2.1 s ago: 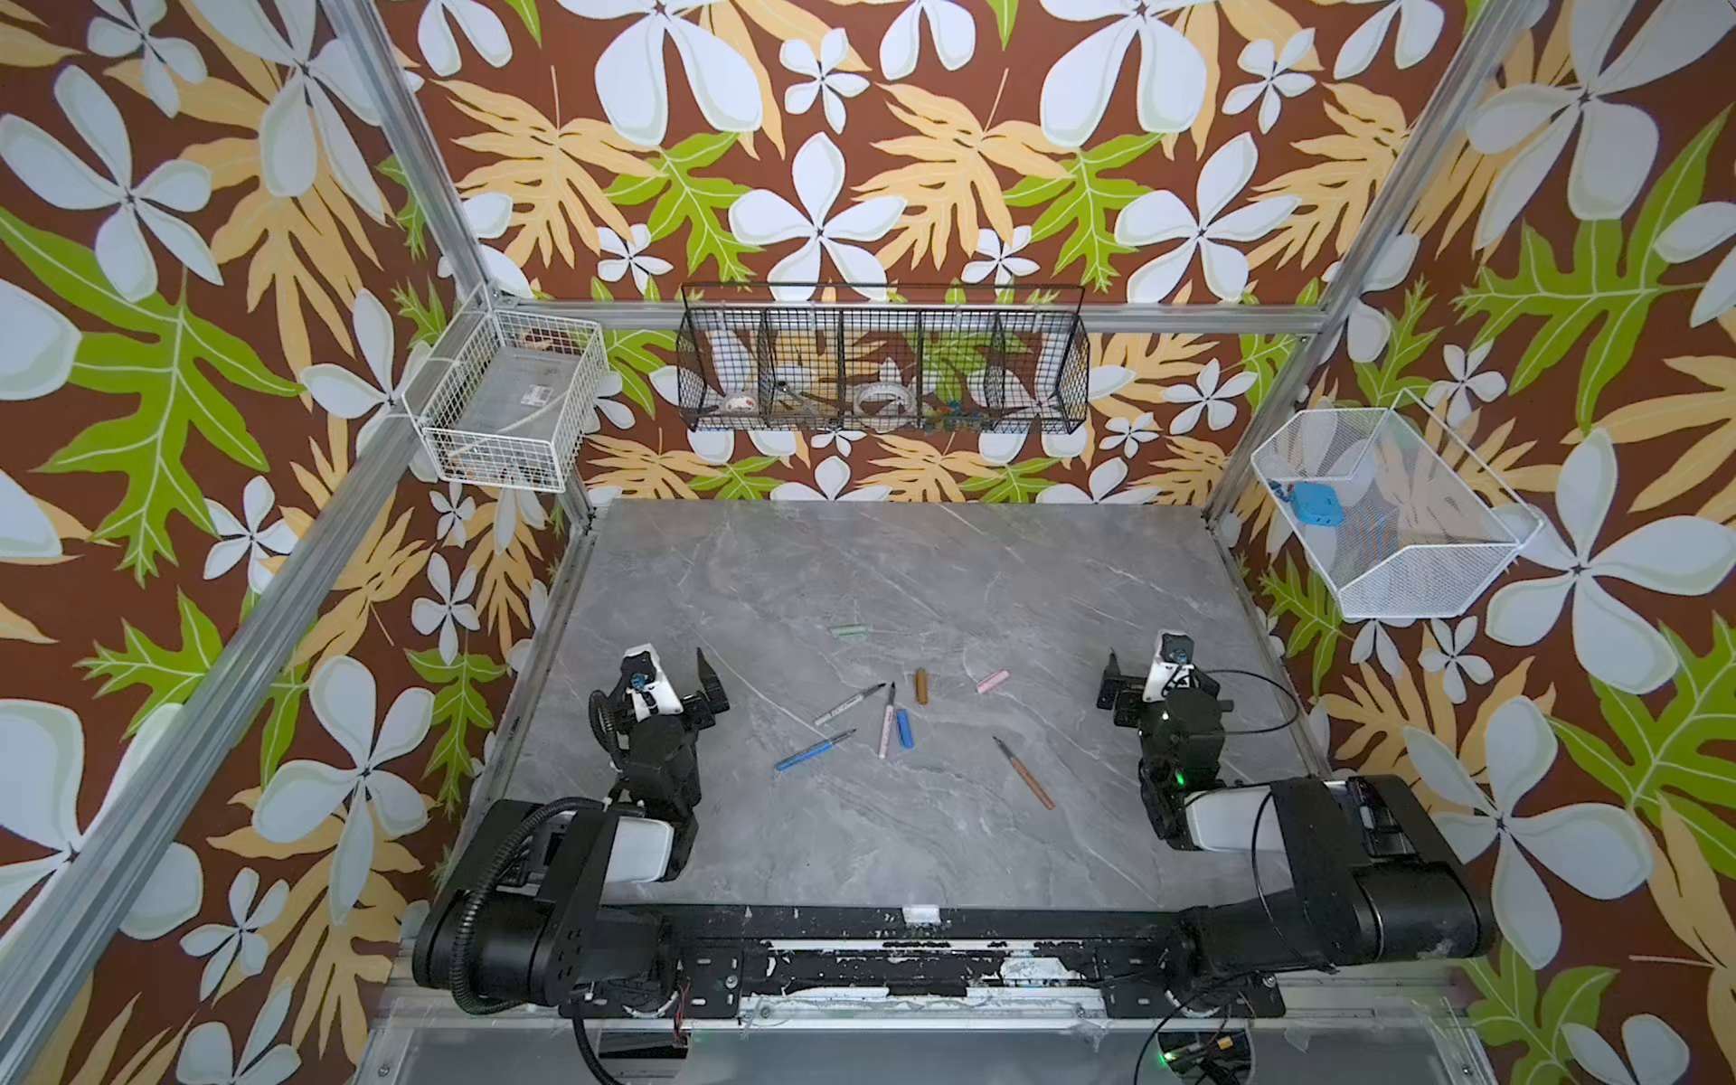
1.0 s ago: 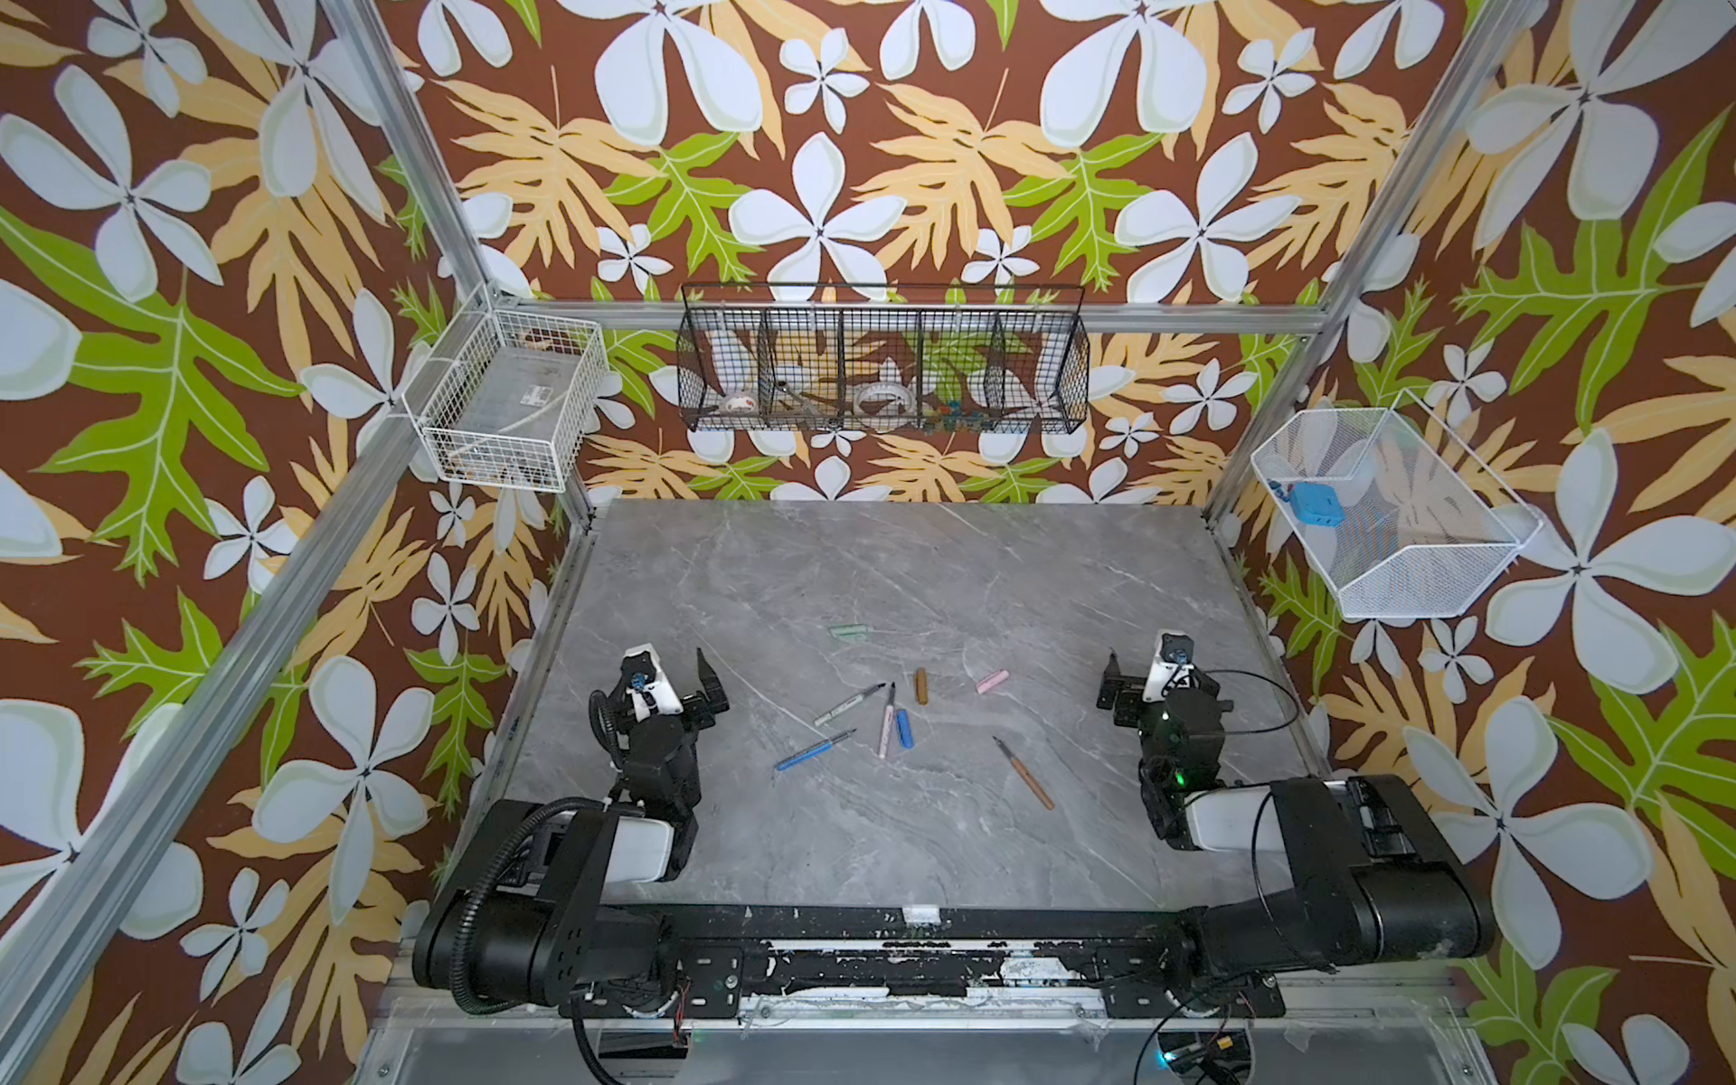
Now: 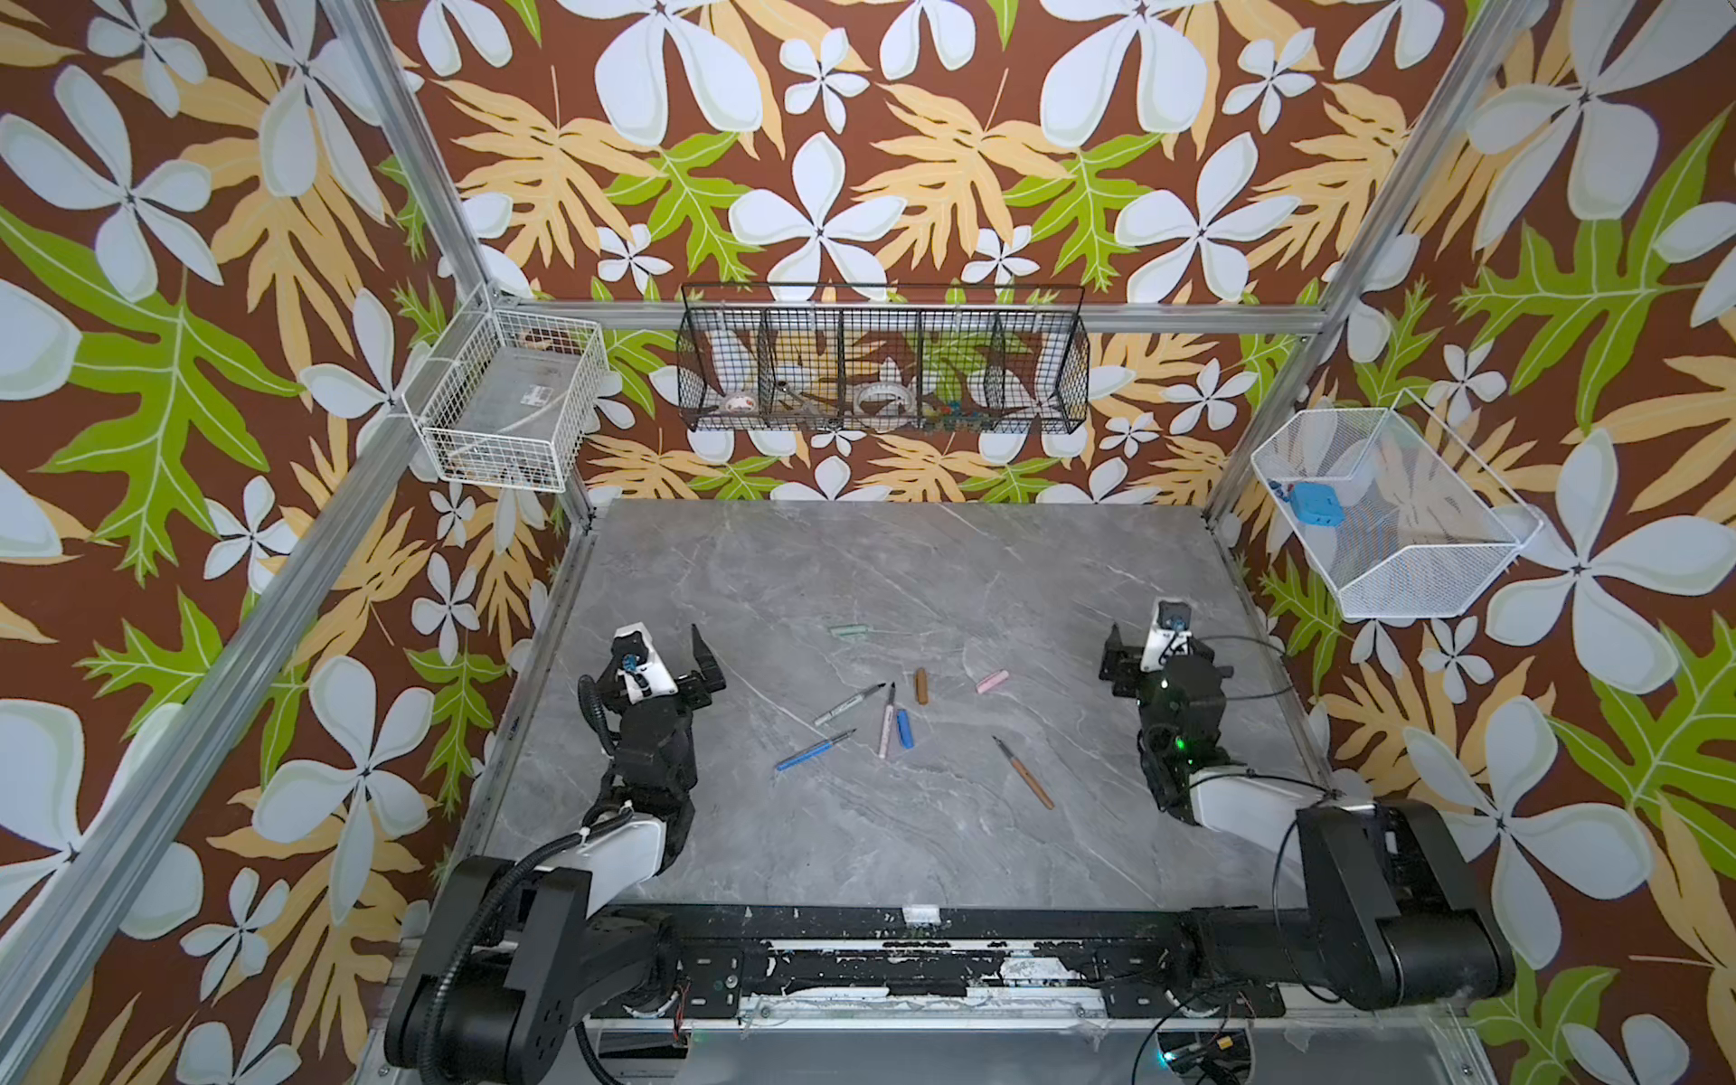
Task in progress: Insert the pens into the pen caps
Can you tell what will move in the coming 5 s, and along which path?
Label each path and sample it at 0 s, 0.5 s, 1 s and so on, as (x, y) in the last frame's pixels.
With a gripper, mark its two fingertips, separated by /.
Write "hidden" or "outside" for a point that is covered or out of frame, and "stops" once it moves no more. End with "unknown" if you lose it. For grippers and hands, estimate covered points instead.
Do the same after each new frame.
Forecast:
brown pen: (1025, 773) (1025, 773) (1025, 773) (1025, 773) (1025, 773) (1025, 773) (1025, 773) (1025, 773) (1016, 764) (981, 717) (944, 692)
robot's left gripper: (621, 650)/(694, 629) (711, 621)/(780, 617) (743, 644)/(810, 651) (741, 646)/(808, 650) (733, 646)/(800, 647) (732, 647)/(799, 647) (733, 649)/(800, 648) (739, 651)/(806, 652) (751, 651)/(816, 656) (806, 656)/(860, 673) (865, 675)/(899, 700)
robot's right gripper: (1118, 625)/(1181, 630) (1039, 624)/(1090, 614) (1002, 721)/(1039, 702) (1002, 759)/(1030, 740) (998, 772)/(1022, 756) (1002, 772)/(1024, 757) (1006, 771)/(1020, 761) (1013, 764)/(1016, 762) (1003, 750)/(1005, 749) (975, 697)/(976, 697) (940, 674)/(941, 674)

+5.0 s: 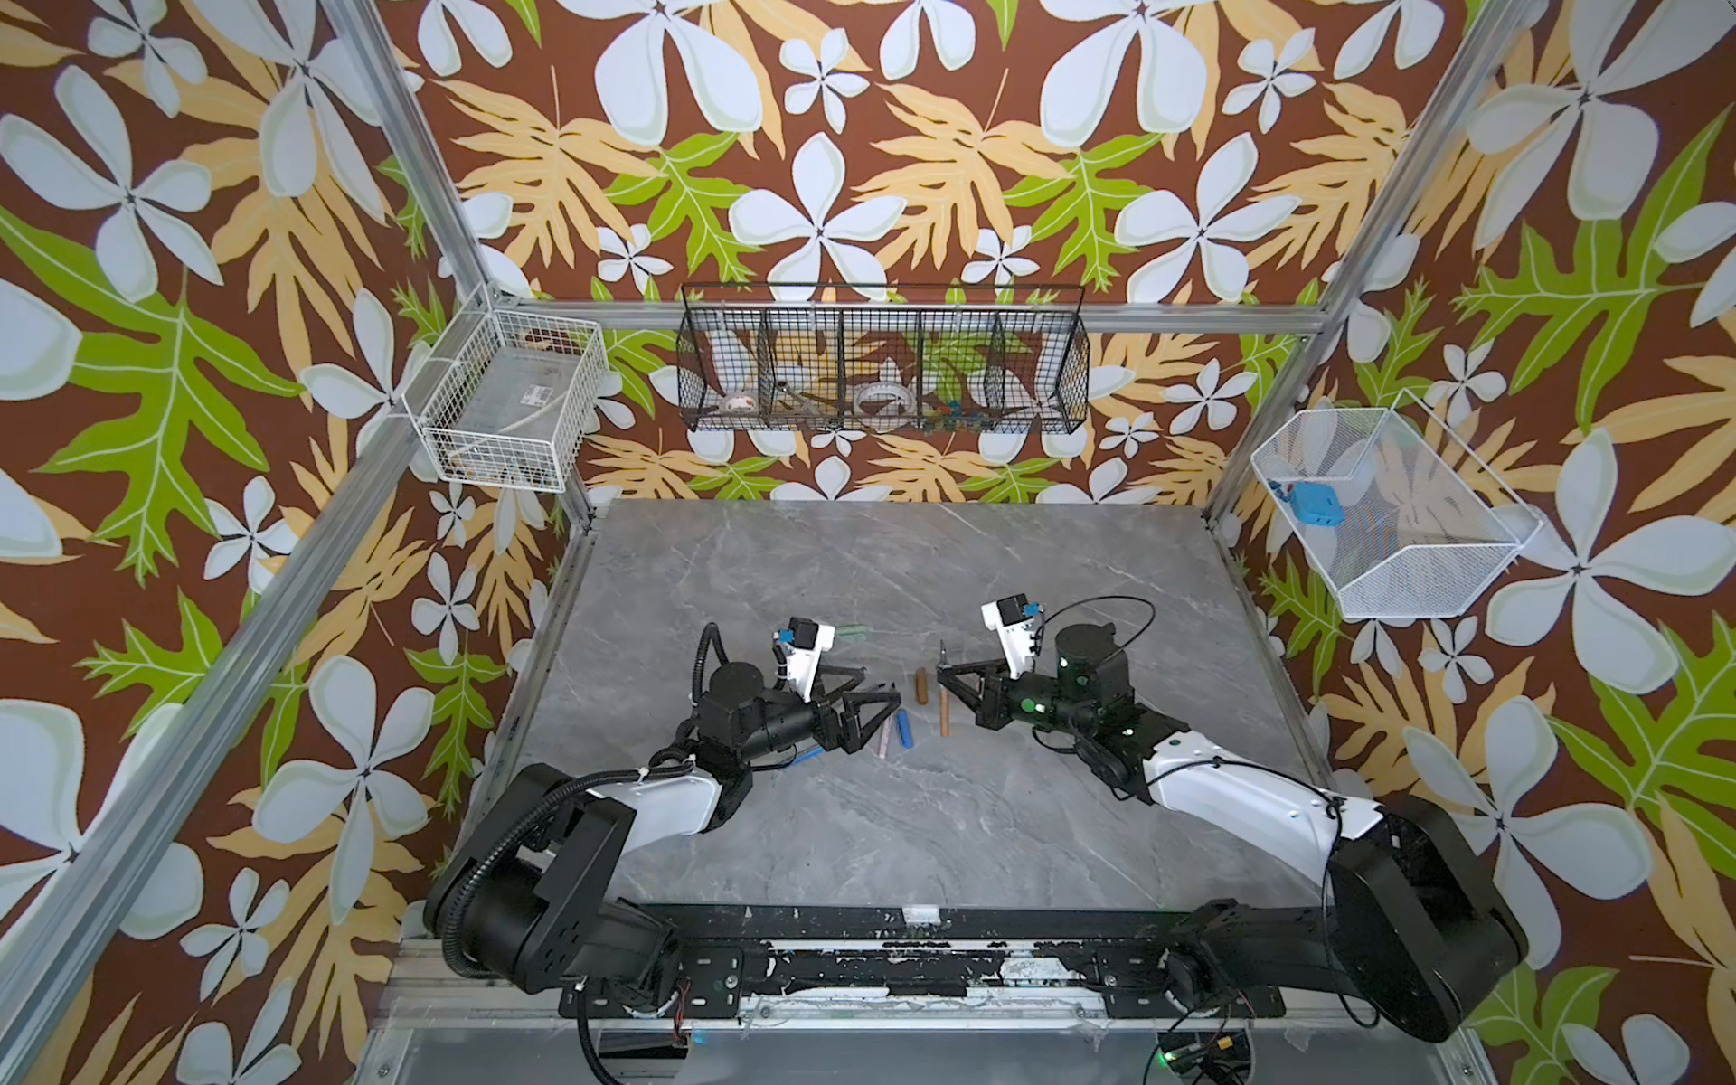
brown pen: (944, 692) (922, 681) (905, 681) (898, 678) (874, 668) (842, 671) stops
robot's left gripper: (865, 675)/(899, 700) (900, 690)/(920, 711) (910, 697)/(922, 711) (913, 697)/(916, 700) (885, 682)/(890, 684) (848, 673)/(855, 677) stops
robot's right gripper: (940, 674)/(941, 674) (918, 664)/(919, 664) (898, 661)/(899, 660) (898, 661)/(899, 660) (920, 617)/(942, 611) (943, 626)/(976, 618) (924, 680)/(954, 672) (907, 682)/(937, 673) (911, 693)/(937, 683) (913, 682)/(925, 677) (928, 688)/(938, 684)

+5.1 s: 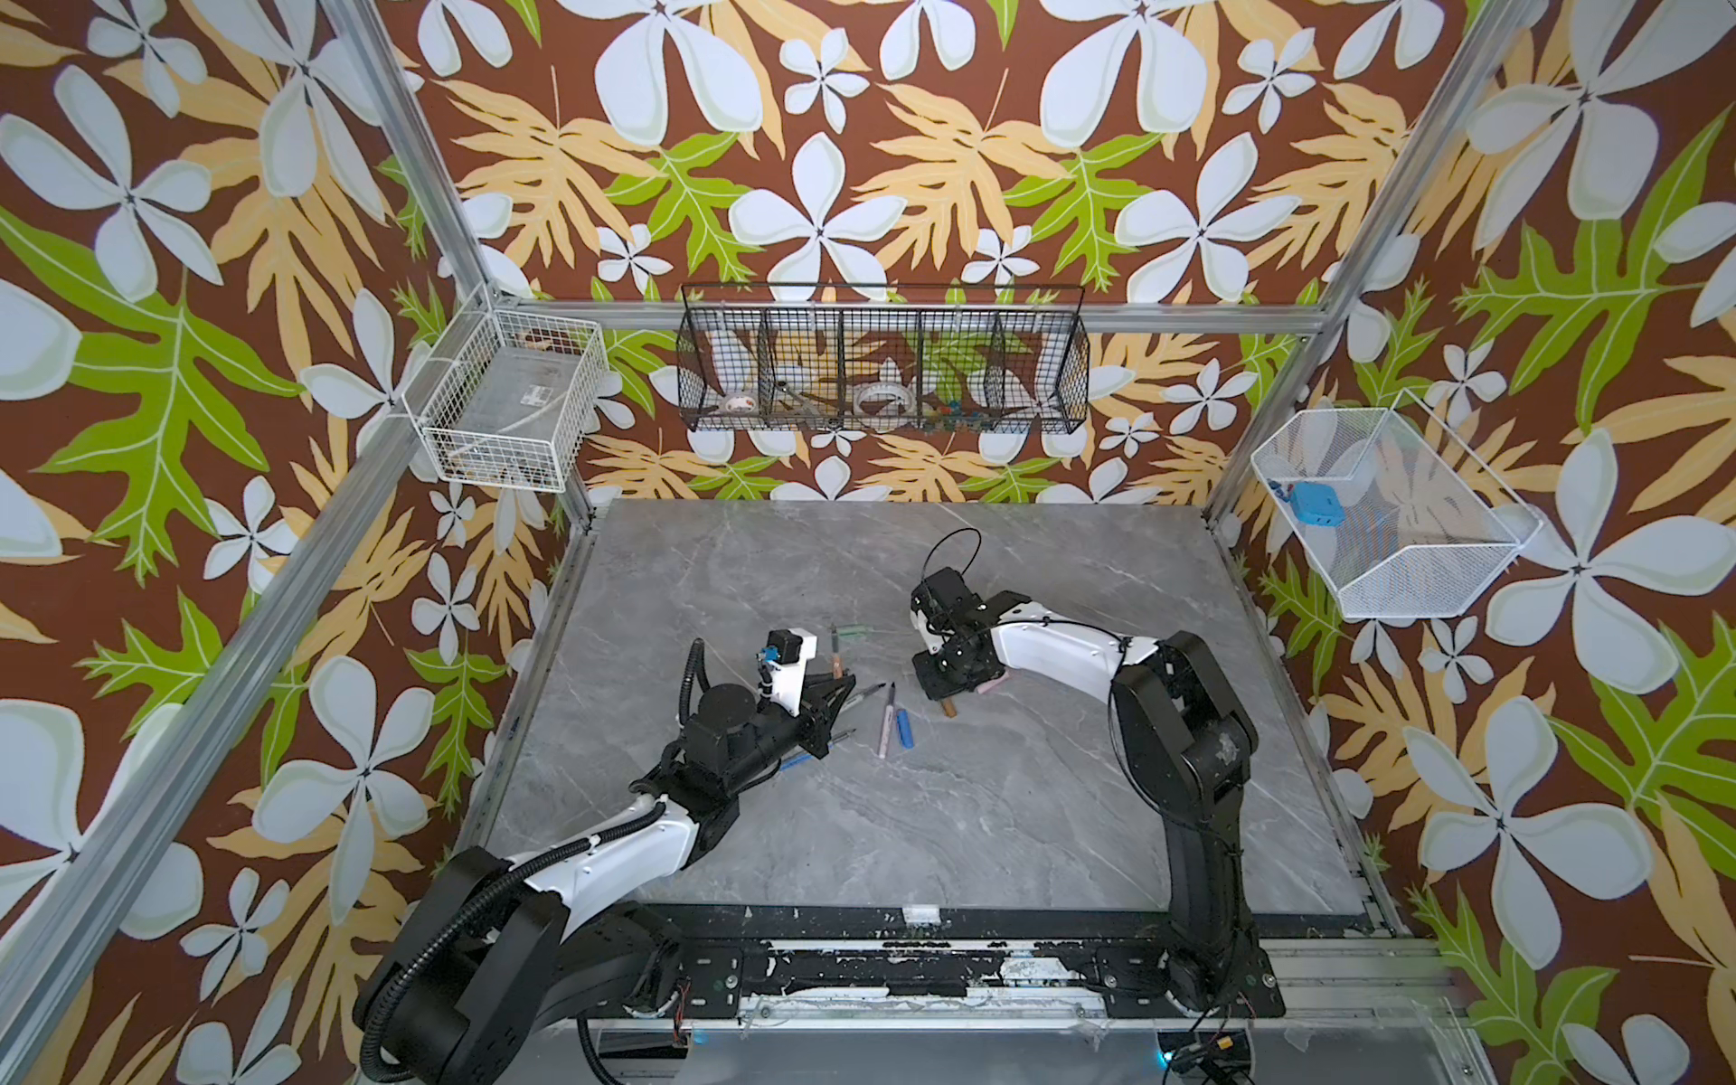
brown pen: (836, 673) (841, 673) (841, 673) (844, 673) (864, 677) (883, 684) (899, 689) stops
brown pen cap: (944, 700) (949, 703) (950, 702) (952, 700) hidden (946, 664) (942, 643) (931, 620) (920, 618) stops
robot's left gripper: (847, 676)/(854, 680) (852, 676)/(858, 681) (852, 678)/(859, 682) (852, 678)/(859, 682) (872, 687)/(878, 691) (894, 696)/(900, 701) (909, 701)/(915, 706) stops
robot's right gripper: (931, 687)/(941, 683) (922, 692)/(946, 682) (932, 707)/(952, 694) (940, 701)/(948, 697) (954, 689)/(961, 686) (943, 668)/(949, 666) (939, 639)/(945, 637) (925, 616)/(931, 613) (914, 613)/(919, 610) stops

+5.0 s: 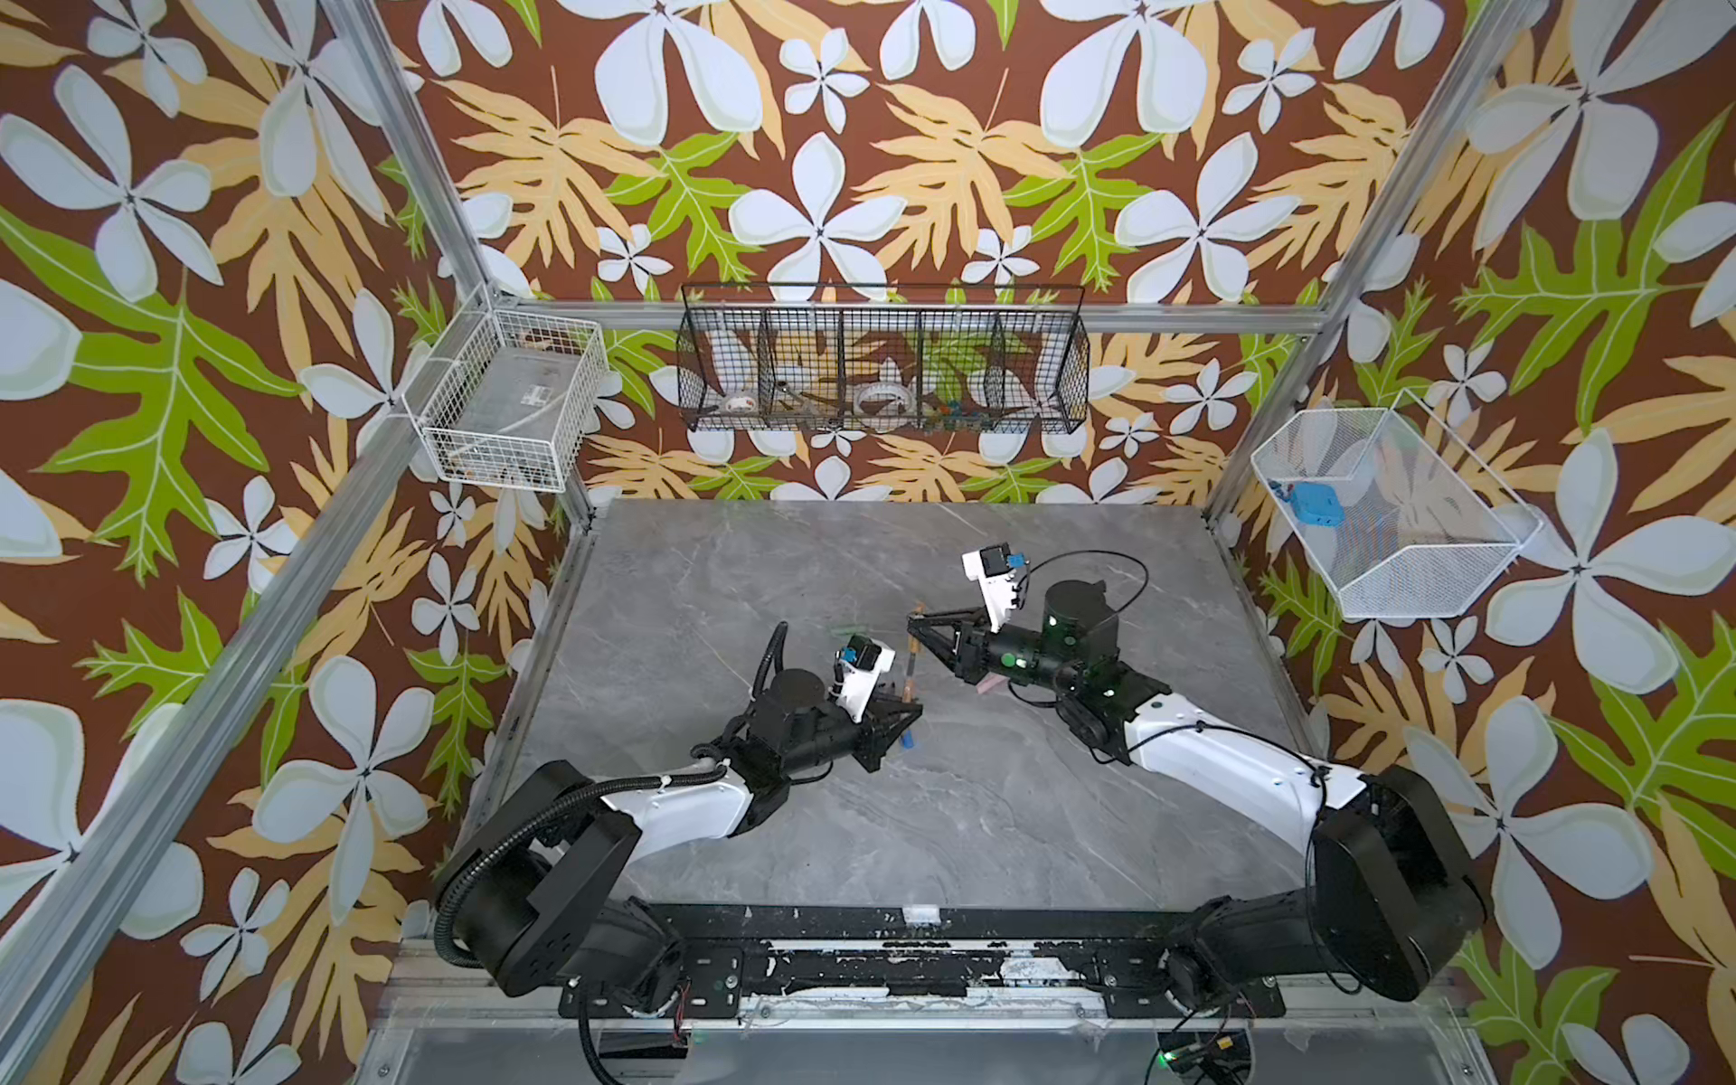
brown pen: (906, 692) (906, 692) (906, 692) (904, 690) (902, 689) (902, 676) (904, 653) (910, 631) (918, 631) stops
brown pen cap: (914, 629) (914, 639) (914, 646) (911, 647) (907, 646) (906, 632) (908, 608) (920, 588) stops
robot's left gripper: (915, 706)/(921, 711) (914, 707)/(920, 711) (913, 705)/(919, 710) (911, 700)/(917, 705) (909, 698)/(915, 703) (904, 699)/(910, 703) (916, 646)/(923, 650) (917, 633)/(923, 637) (924, 639)/(929, 645) (926, 646)/(931, 652) (937, 652)/(941, 657)
robot's right gripper: (910, 625)/(915, 622) (909, 633)/(914, 630) (907, 648)/(918, 641) (901, 647)/(921, 633) (889, 643)/(904, 632) (892, 643)/(894, 642) (893, 605)/(896, 603) (905, 598)/(908, 595) (910, 595)/(913, 592) (939, 621)/(953, 603) (920, 613)/(931, 592)

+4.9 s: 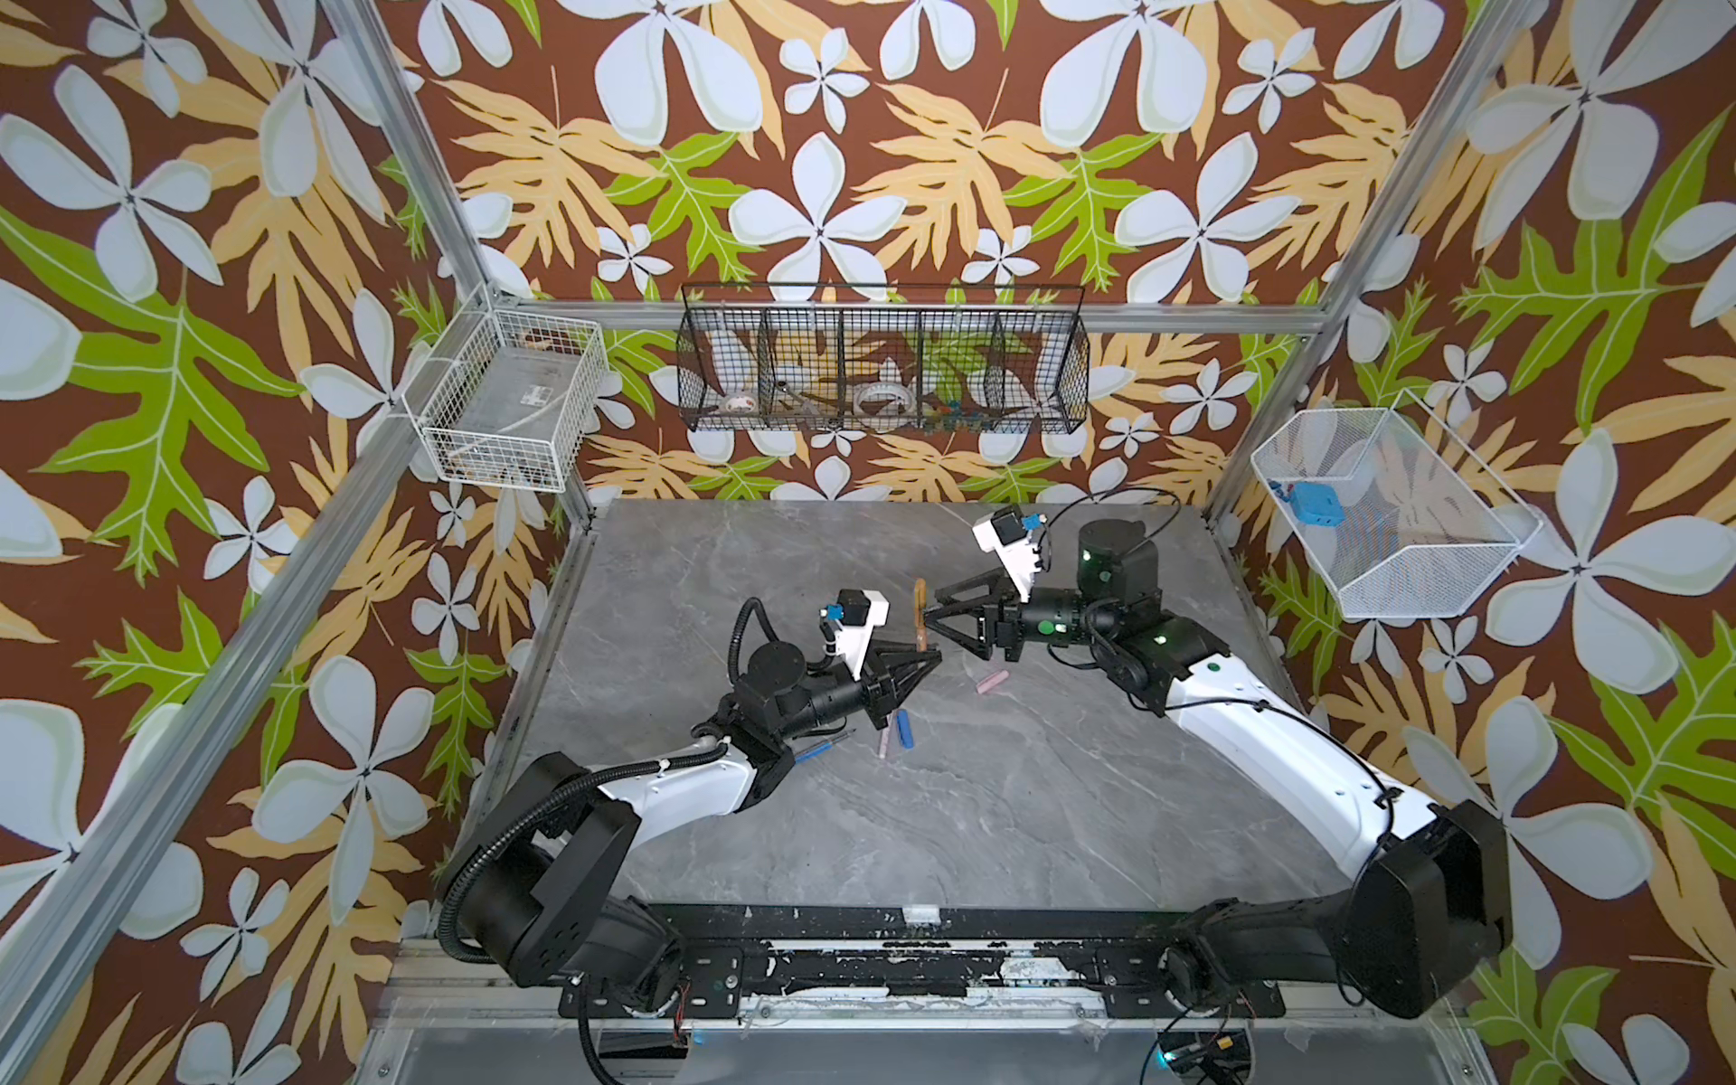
brown pen: (920, 640) (926, 643) (930, 637) (937, 612) (928, 605) (917, 627) (928, 632) (921, 624) (909, 608) hidden hidden
brown pen cap: (920, 599) (920, 600) (923, 597) (924, 572) (915, 564) (905, 586) (920, 591) (912, 583) (898, 567) hidden hidden
robot's left gripper: (935, 651)/(940, 656) (940, 656)/(944, 662) (942, 650)/(946, 655) (954, 610)/(957, 616) (947, 609)/(950, 615) (938, 640)/(942, 646) (947, 643)/(950, 649) (941, 640)/(943, 645) (916, 633)/(919, 637) (769, 665)/(777, 664) (743, 705)/(752, 705)
robot's right gripper: (925, 617)/(938, 597) (915, 610)/(921, 593) (916, 605)/(916, 604) (918, 593)/(918, 591) (931, 606)/(933, 599) (918, 603)/(927, 582) (911, 601)/(913, 593) (914, 604)/(915, 602) (945, 585)/(957, 565) (946, 601)/(967, 586) (950, 637)/(971, 624)

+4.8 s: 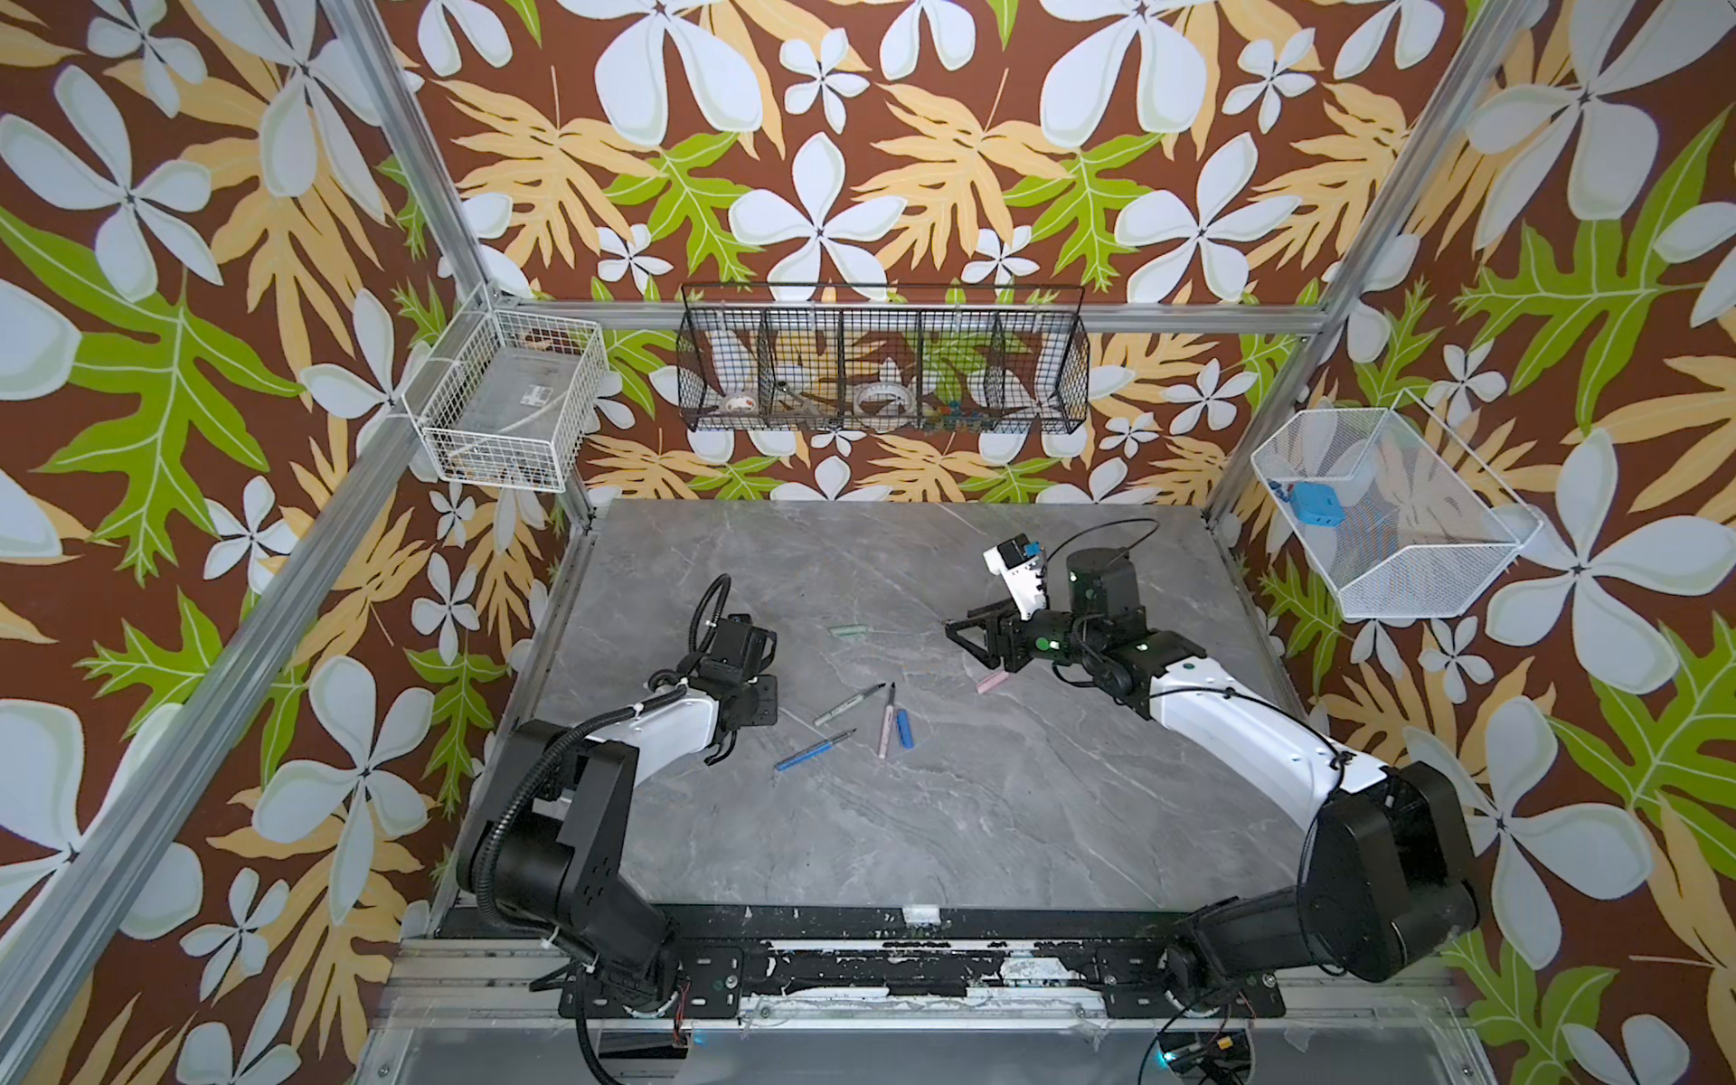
robot's left gripper: (747, 700)/(755, 699) (741, 701)/(750, 701) (732, 699)/(754, 699) (711, 668)/(767, 666) (772, 657)/(833, 662) (777, 681)/(836, 690) (764, 685)/(824, 695) stops
robot's right gripper: (948, 630)/(969, 617) (955, 642)/(977, 630) (958, 636)/(980, 624) (958, 638)/(981, 625) (947, 645)/(975, 631) (959, 668)/(993, 657) (896, 692)/(926, 680) (881, 711)/(908, 700) (879, 712)/(901, 702) (886, 709)/(892, 706) (891, 701)/(894, 701)

